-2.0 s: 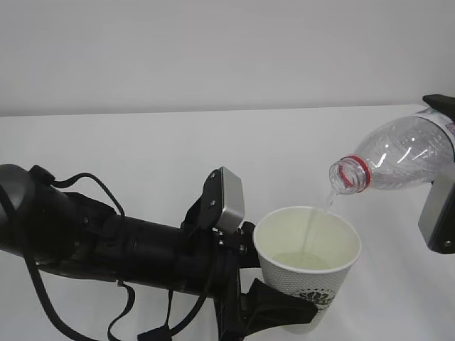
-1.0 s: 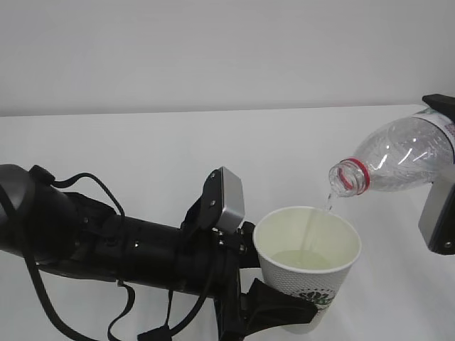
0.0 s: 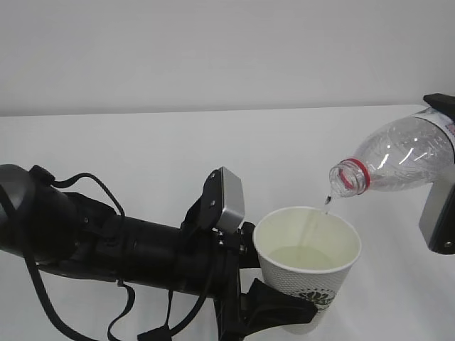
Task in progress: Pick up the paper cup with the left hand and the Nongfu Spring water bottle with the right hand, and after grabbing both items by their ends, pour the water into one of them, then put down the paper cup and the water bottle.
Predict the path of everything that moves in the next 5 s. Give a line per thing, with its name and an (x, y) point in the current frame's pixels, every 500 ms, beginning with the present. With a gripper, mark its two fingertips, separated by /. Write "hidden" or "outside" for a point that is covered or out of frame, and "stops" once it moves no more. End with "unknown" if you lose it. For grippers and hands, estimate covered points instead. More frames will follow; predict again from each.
white paper cup: (305, 271) (305, 271) (305, 271) (305, 271) (305, 271) (305, 268) (305, 265) (307, 259) (309, 253) (309, 245) (308, 237)
clear water bottle with red label: (435, 145) (435, 145) (435, 145) (435, 145) (435, 145) (435, 144) (436, 143) (437, 141) (439, 139) (443, 131) (448, 121)
robot's left gripper: (298, 269)/(310, 310) (298, 269)/(310, 310) (298, 269)/(310, 310) (298, 269)/(310, 310) (298, 269)/(311, 309) (298, 266)/(311, 306) (297, 265)/(311, 304) (297, 265)/(311, 304) (304, 250)/(318, 287) (302, 246)/(317, 282) (300, 237)/(318, 270)
robot's right gripper: (418, 140)/(431, 100) (418, 140)/(430, 100) (418, 140)/(430, 100) (418, 140)/(430, 100) (418, 140)/(430, 100) (419, 140)/(430, 100) (419, 139)/(431, 99) (419, 139)/(431, 99) (417, 139)/(433, 98) (414, 138)/(440, 98) (411, 134)/(446, 99)

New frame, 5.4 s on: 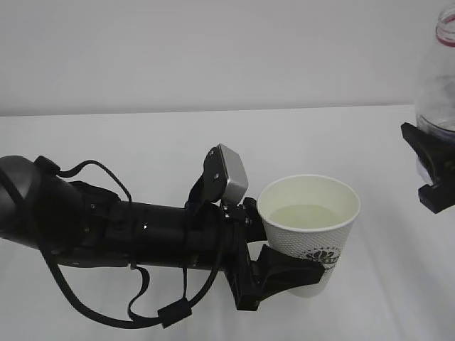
white paper cup: (308, 237) (309, 235) (309, 233) (308, 229) (307, 224) (304, 219) (302, 213) (300, 210) (300, 210) (300, 210) (298, 205)
clear water bottle with red label: (451, 115) (452, 112) (450, 115) (432, 134) (419, 147) (401, 144) (384, 142) (373, 141) (371, 143) stops
robot's left gripper: (301, 237)/(318, 270) (301, 236)/(318, 270) (303, 235)/(320, 268) (304, 233)/(321, 266) (302, 225)/(321, 255) (300, 219)/(320, 247) (299, 218)/(318, 245) (295, 215)/(315, 241) (295, 215)/(315, 241) (295, 215)/(315, 241) (294, 210)/(314, 235)
robot's right gripper: (409, 130)/(448, 104) (408, 123)/(447, 111) (408, 122)/(444, 117) (382, 139)/(415, 134) (378, 158)/(409, 157) (360, 153)/(390, 152) (346, 147)/(375, 145) (341, 150)/(368, 149) (335, 149)/(373, 146) (344, 162)/(384, 158) (370, 174)/(414, 169)

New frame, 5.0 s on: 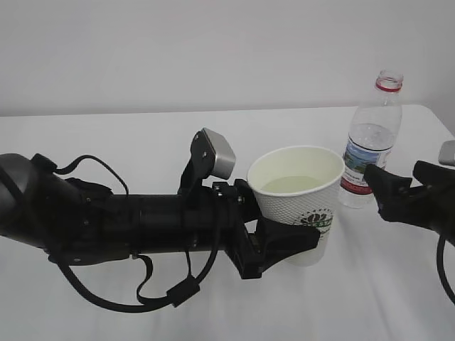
white paper cup: (298, 205) (285, 192) (251, 170) (220, 157) (175, 154) (133, 149) (117, 139) (113, 153) (111, 161) (110, 164) (109, 165)
robot's left gripper: (294, 210)/(314, 235) (279, 197)/(299, 219) (242, 171)/(260, 190) (223, 163)/(241, 180) (179, 160)/(198, 174) (134, 159)/(156, 168) (113, 151)/(139, 156) (107, 168)/(133, 172) (104, 173)/(130, 176) (99, 170)/(134, 174) (98, 181)/(134, 186)
robot's right gripper: (370, 174)/(414, 169) (393, 164)/(437, 159) (393, 173)/(436, 168) stops

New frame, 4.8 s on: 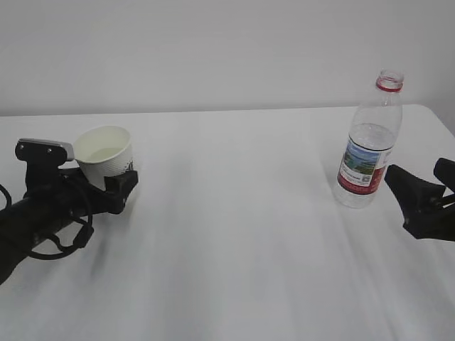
white paper cup: (109, 165) (109, 165) (110, 166) (111, 164) (118, 162) stops
robot's left gripper: (99, 171)/(134, 176) (97, 190)/(133, 196) (90, 195)/(126, 202) (92, 182)/(127, 191) (85, 123)/(116, 132) (59, 116)/(94, 127) (28, 98)/(67, 106) outside/(15, 94) outside outside outside
robot's right gripper: (392, 175)/(434, 167) (392, 175)/(434, 167) (392, 175)/(434, 167) (392, 175)/(434, 167) (386, 175)/(427, 170) (389, 164)/(430, 158) (416, 140)/outside outside outside outside outside

